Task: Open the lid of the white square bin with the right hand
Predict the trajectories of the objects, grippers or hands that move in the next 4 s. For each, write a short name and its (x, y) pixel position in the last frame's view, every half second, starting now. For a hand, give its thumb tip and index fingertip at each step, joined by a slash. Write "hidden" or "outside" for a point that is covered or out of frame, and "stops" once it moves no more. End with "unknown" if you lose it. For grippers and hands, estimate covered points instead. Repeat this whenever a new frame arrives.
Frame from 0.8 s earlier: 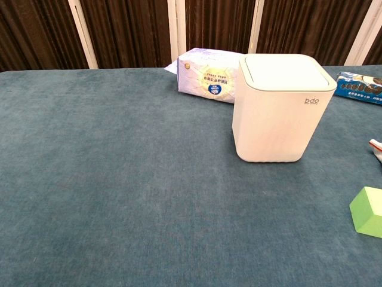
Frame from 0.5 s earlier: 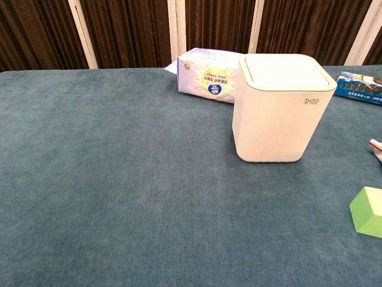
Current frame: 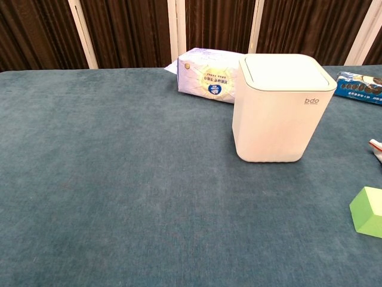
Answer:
white square bin lid: (286, 71) (286, 71) (286, 71) (286, 71) (287, 71) (287, 72) (284, 38) stops
black and white robot hand: outside outside (381, 63)/(366, 38) (339, 74)/(307, 58) (324, 82)/(289, 77) (325, 82)/(294, 83) (346, 34)/(312, 1) outside outside

